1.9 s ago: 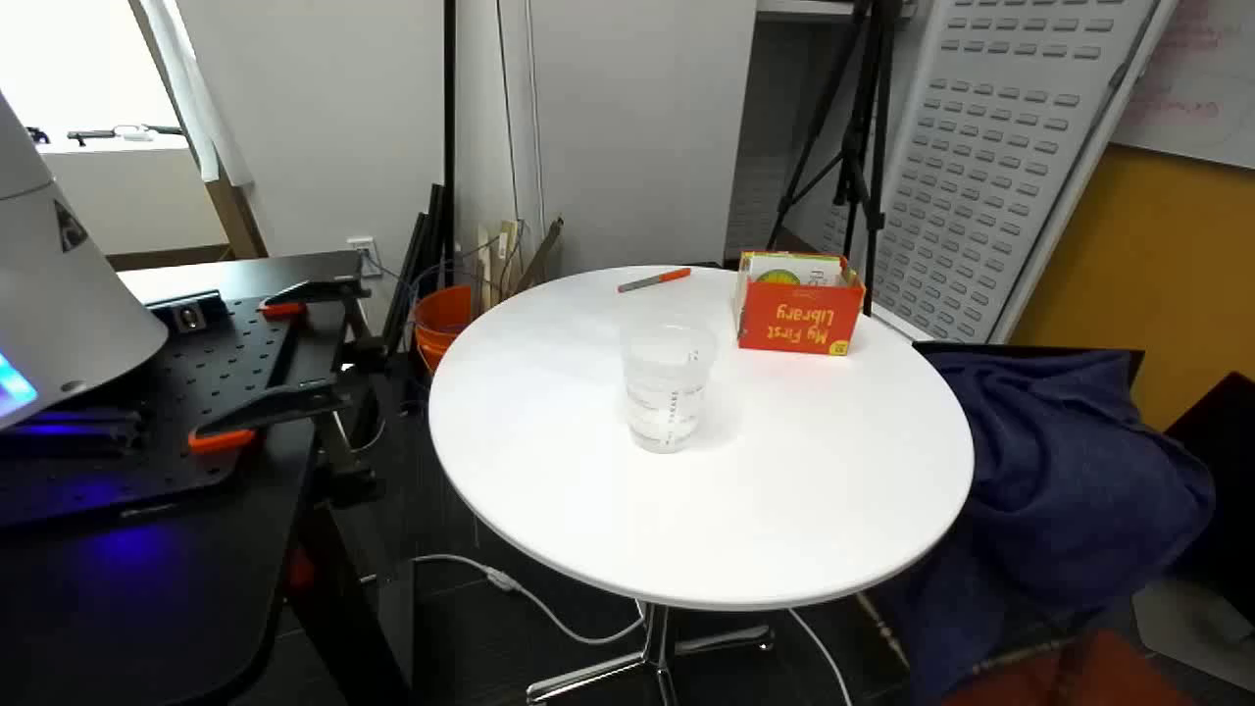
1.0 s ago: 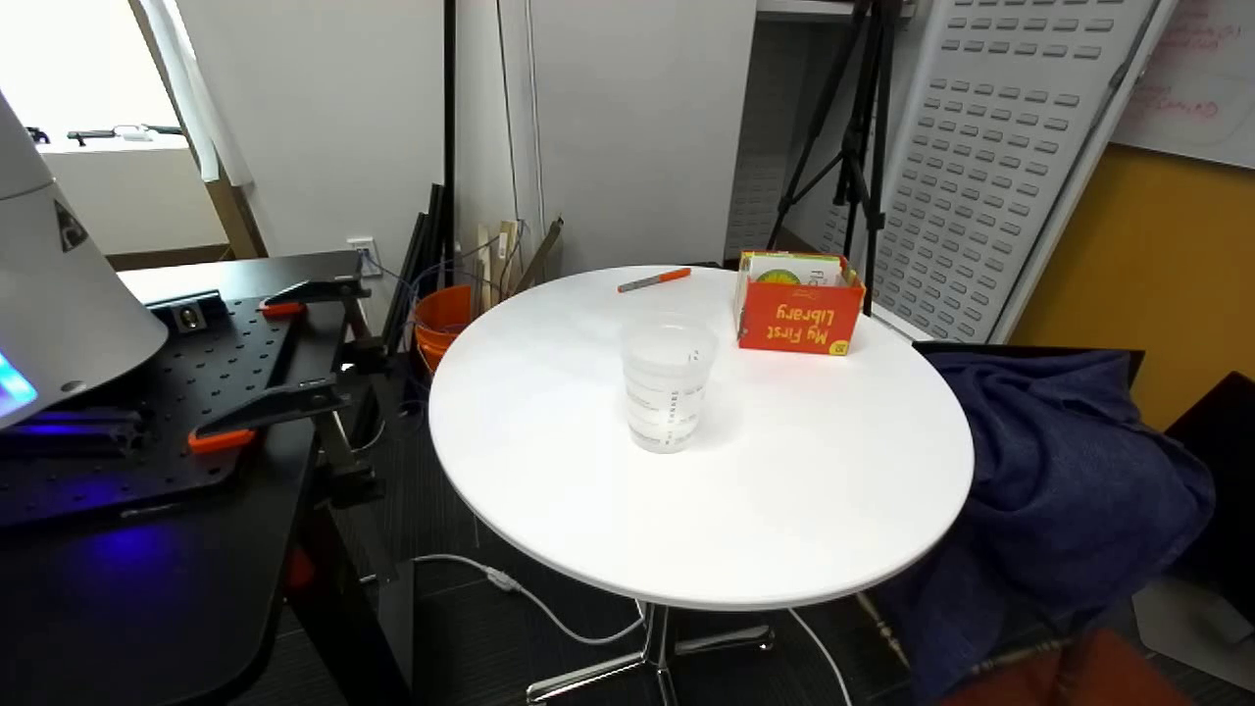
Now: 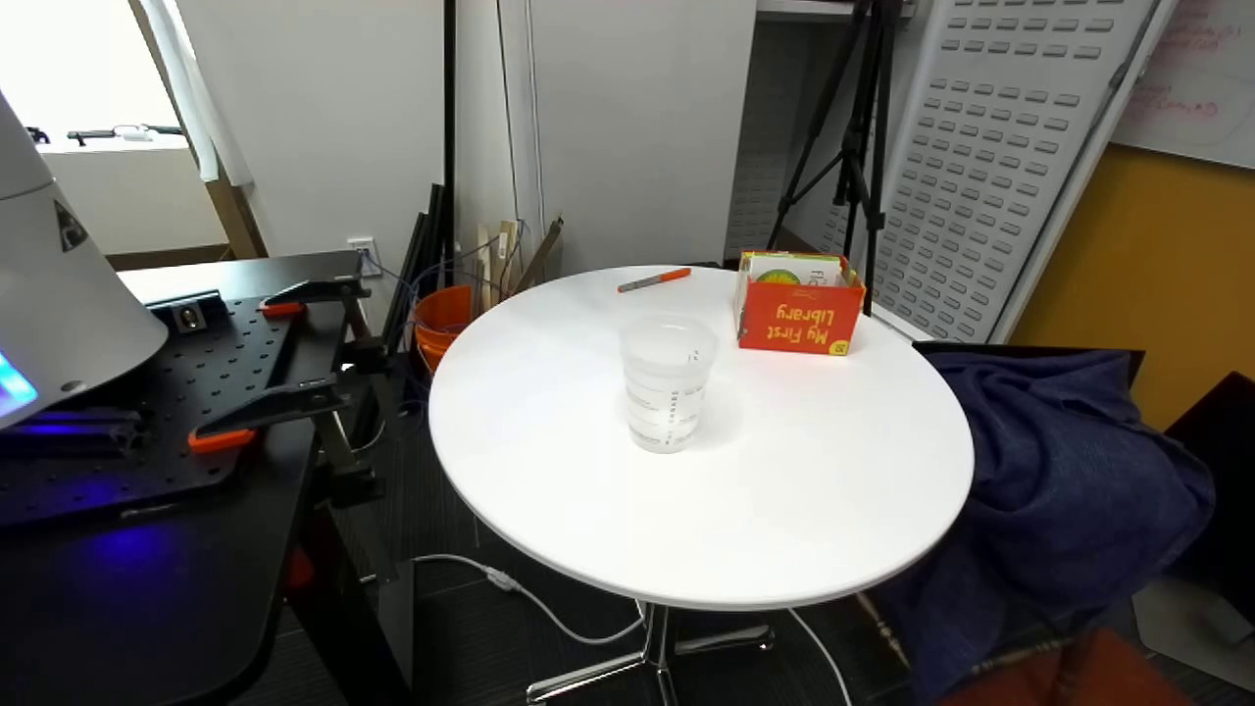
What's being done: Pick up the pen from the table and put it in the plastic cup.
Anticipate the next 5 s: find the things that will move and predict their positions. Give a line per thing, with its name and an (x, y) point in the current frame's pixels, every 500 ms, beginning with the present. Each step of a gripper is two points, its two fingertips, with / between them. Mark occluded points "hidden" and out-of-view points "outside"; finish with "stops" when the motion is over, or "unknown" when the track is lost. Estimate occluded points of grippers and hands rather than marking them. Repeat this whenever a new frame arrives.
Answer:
gripper: outside outside/(586, 5) (655, 48)/(604, 50) (678, 84)/(627, 82) (694, 101)/(644, 96) (694, 102)/(644, 97) (672, 140)/(625, 131) (665, 176)/(621, 164) (655, 209)/(617, 193) (663, 222)/(627, 204) (674, 240)/(639, 221)

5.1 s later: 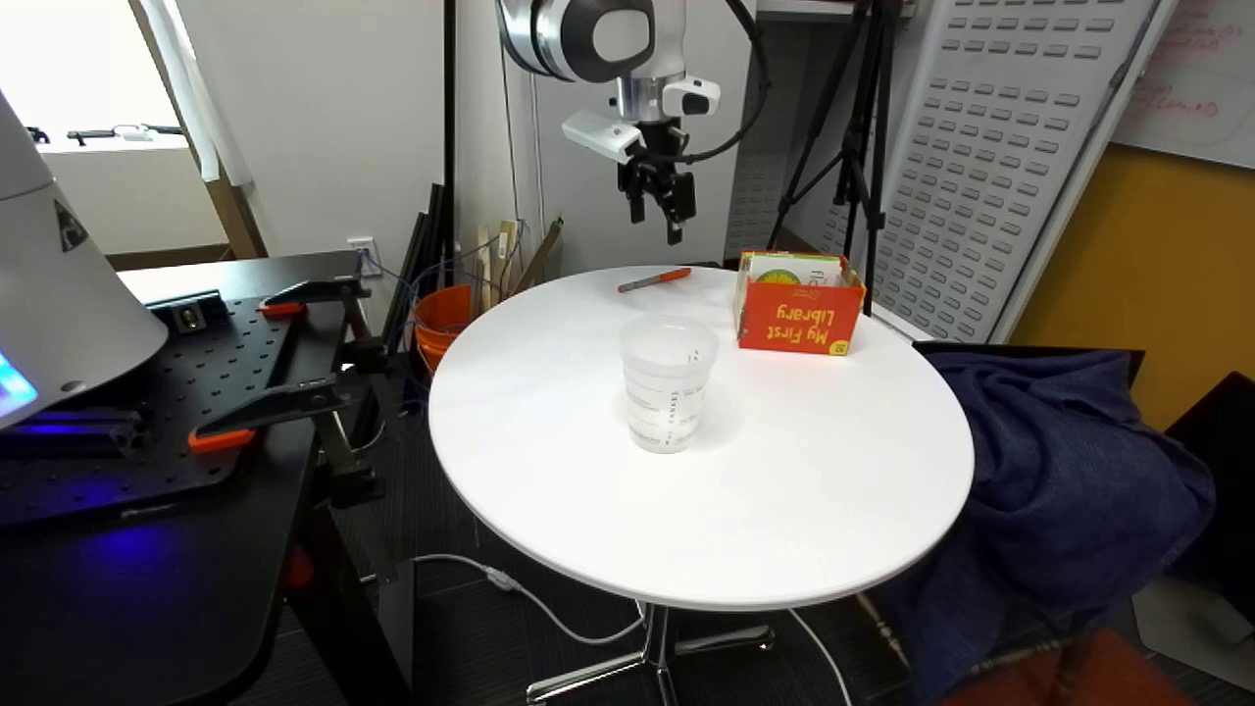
gray pen with orange cap: (655, 280) (655, 280) (655, 280) (655, 280) (655, 280) (655, 280) (655, 280) (655, 279) (657, 276) (658, 265) (658, 247)
gripper: (675, 242)/(640, 223) (676, 254)/(642, 234) (674, 262)/(641, 241) (670, 271)/(638, 249) (674, 280)/(643, 257) (671, 283)/(650, 267) (669, 282)/(657, 272) (665, 281)/(660, 277) (667, 280)/(662, 276) (674, 267)/(669, 264) (673, 248)/(667, 245)

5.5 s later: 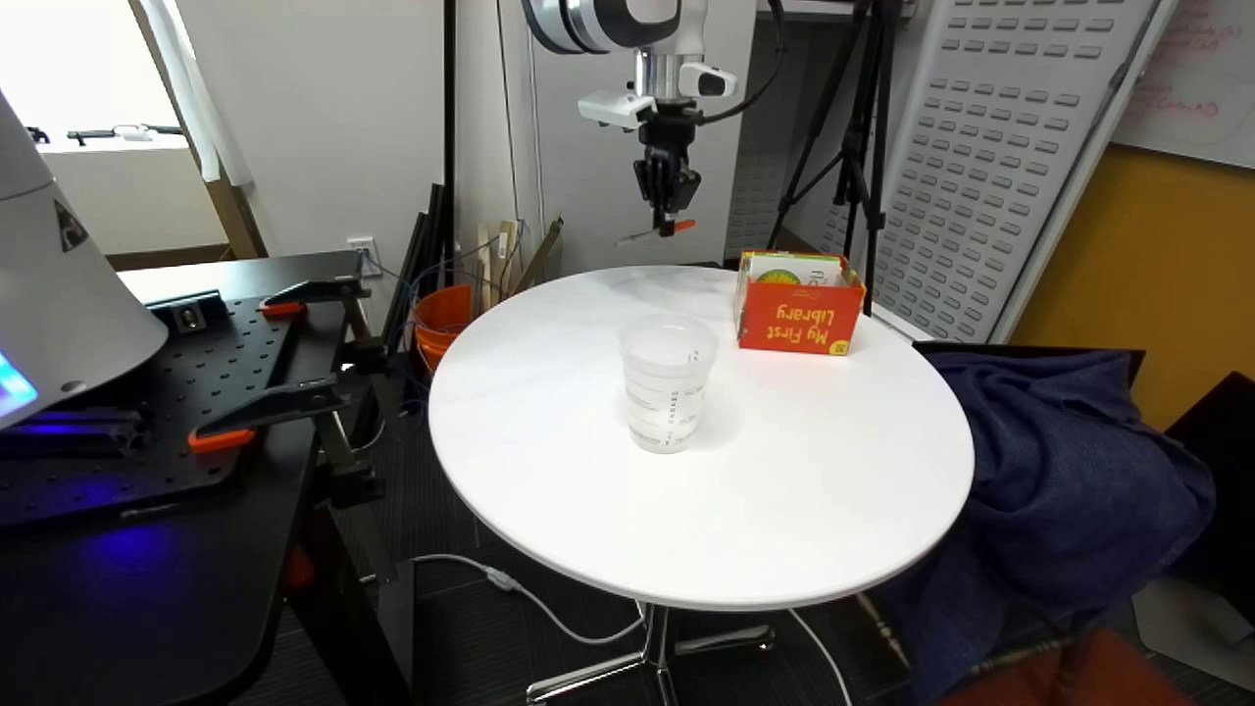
gray pen with orange cap: (657, 231) (655, 226) (654, 220) (657, 221) (672, 225) (683, 226) (684, 227) (684, 227) (689, 227) (705, 227) (720, 229)
gripper: (667, 235)/(662, 233) (662, 226)/(657, 224) (665, 220)/(660, 218) (669, 223)/(664, 221) (686, 230)/(682, 227) (704, 230)/(699, 227) (701, 232)/(697, 229) (701, 232)/(696, 229) (703, 233)/(699, 230) (722, 231)/(718, 228) (738, 231)/(735, 230)

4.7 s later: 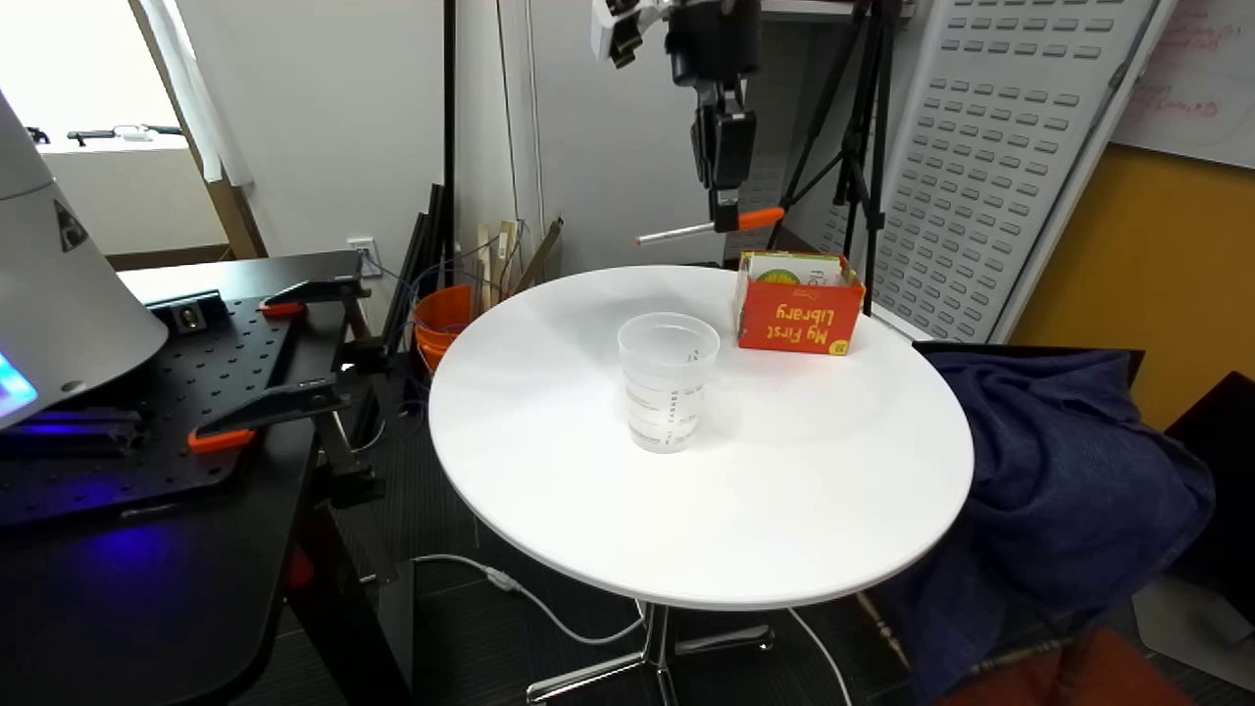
gray pen with orange cap: (712, 227) (724, 230) (728, 235) (718, 228) (703, 225) (698, 232) (705, 240) (714, 249) (724, 259) (719, 278) (657, 388)
gripper: (728, 231)/(724, 229) (739, 232)/(737, 232) (740, 236)/(740, 237) (726, 226)/(729, 228) (710, 224)/(715, 227) (701, 231)/(708, 234) (709, 239)/(716, 241) (717, 250)/(724, 252) (725, 260)/(733, 261) (725, 270)/(732, 270) (710, 270)/(740, 269)

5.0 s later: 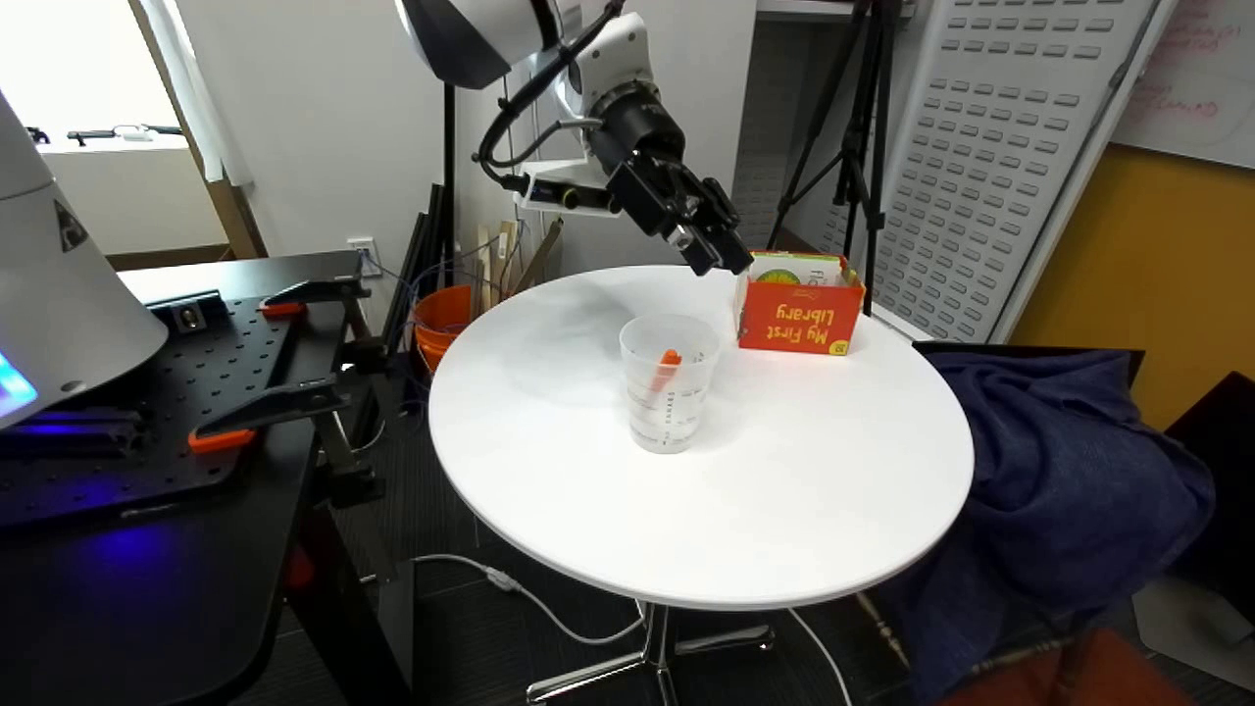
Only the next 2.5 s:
gripper: (710, 270)/(740, 269) (694, 262)/(745, 263) (704, 246)/(755, 247) (727, 219)/(770, 219) (737, 216)/(750, 213) (713, 228)/(701, 222)

